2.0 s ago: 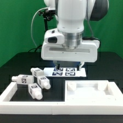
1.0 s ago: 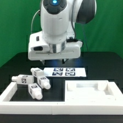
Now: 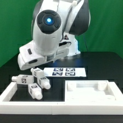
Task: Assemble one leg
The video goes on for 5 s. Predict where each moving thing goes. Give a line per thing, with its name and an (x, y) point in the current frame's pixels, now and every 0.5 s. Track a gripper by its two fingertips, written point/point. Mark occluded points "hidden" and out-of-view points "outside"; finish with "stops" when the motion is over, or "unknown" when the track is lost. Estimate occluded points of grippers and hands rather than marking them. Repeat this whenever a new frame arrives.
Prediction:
white table leg with markers: (37, 72) (37, 72) (37, 72) (37, 72) (38, 72) (41, 67) (44, 59) (44, 59) (43, 54) (51, 50) (63, 49)
gripper: (36, 67)/(50, 62) (35, 70)/(49, 66) (37, 72)/(50, 68) (34, 72)/(47, 68) (33, 73)/(46, 69) (37, 72)/(43, 70) (44, 54)/(51, 53) (43, 59)/(49, 57) (42, 45)/(50, 43) (39, 45)/(46, 43) (61, 37)/(70, 34)

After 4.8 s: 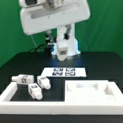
white table leg with markers: (62, 50) (64, 49) (73, 55) (81, 60) (84, 65) (86, 69) (101, 68) (103, 73) (105, 79) (109, 81) (113, 83)
gripper: (59, 41)/(67, 39) (58, 39)/(67, 37) (76, 45)/(85, 44) (75, 49)/(85, 48) (80, 52)/(89, 52) (82, 58)/(91, 58) (99, 54)/(108, 53) (98, 62)/(108, 62) (102, 71)/(111, 70) (109, 71)/(118, 70) (107, 71)/(116, 70)

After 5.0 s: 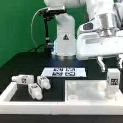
white table leg with markers: (113, 83) (111, 85) (109, 88) (109, 88) (109, 88) (109, 88) (109, 88) (109, 88) (107, 88) (109, 88) (110, 88)
gripper: (107, 71)/(116, 70) (103, 72)/(112, 72) (103, 77)/(112, 76) (101, 77)/(115, 76) (99, 80)/(120, 78) (95, 82)/(117, 79) (94, 82)/(116, 80) (96, 84)/(117, 82) (102, 83)/(112, 83) (102, 81)/(108, 83) (101, 80)/(112, 83)

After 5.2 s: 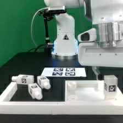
gripper: (102, 80)/(122, 82) (100, 83)/(122, 81) (106, 84)/(116, 83) (106, 83)/(114, 85) (107, 82)/(112, 86) (101, 82)/(122, 84) (99, 84)/(121, 83) (106, 84)/(116, 84) (108, 82)/(114, 85) (109, 82)/(112, 86) (105, 81)/outside

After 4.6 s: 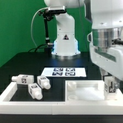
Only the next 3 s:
gripper: (107, 82)/(113, 86) (104, 82)/outside (101, 84)/outside (107, 84)/(117, 85) (109, 84)/(115, 87) (112, 84)/(114, 87) (112, 84)/(110, 87)

